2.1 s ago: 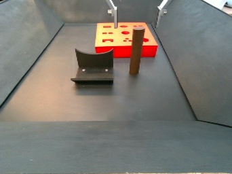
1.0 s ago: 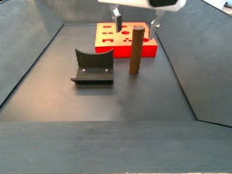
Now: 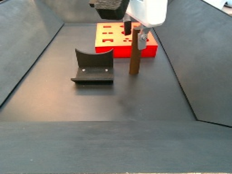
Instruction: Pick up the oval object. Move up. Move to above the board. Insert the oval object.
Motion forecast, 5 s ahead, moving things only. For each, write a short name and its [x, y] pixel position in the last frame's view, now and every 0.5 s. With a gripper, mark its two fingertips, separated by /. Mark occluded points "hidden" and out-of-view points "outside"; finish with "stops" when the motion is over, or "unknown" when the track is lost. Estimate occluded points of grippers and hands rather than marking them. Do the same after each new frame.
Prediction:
brown oval peg: [136, 51] [136, 51] [136, 52] [137, 53] [137, 43] [136, 27] [132, 13] [130, 5] [130, 1] hidden hidden
gripper: [128, 35]/[141, 47] [140, 37]/[146, 43] [139, 38]/[145, 43] [140, 37]/[145, 43] [140, 27]/[146, 32] [139, 10]/[145, 14] outside outside outside outside outside

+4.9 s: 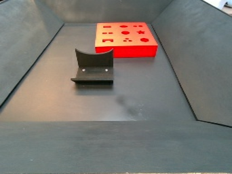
brown oval peg: hidden hidden hidden hidden [128, 6] [128, 5] [129, 7] [127, 8] [125, 8] [123, 9] [124, 11]

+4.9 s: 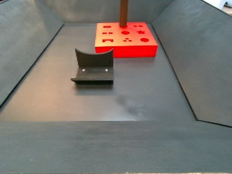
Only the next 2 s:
gripper: outside outside outside/[129, 2] [127, 5]/[127, 8] [127, 9]/[127, 12]

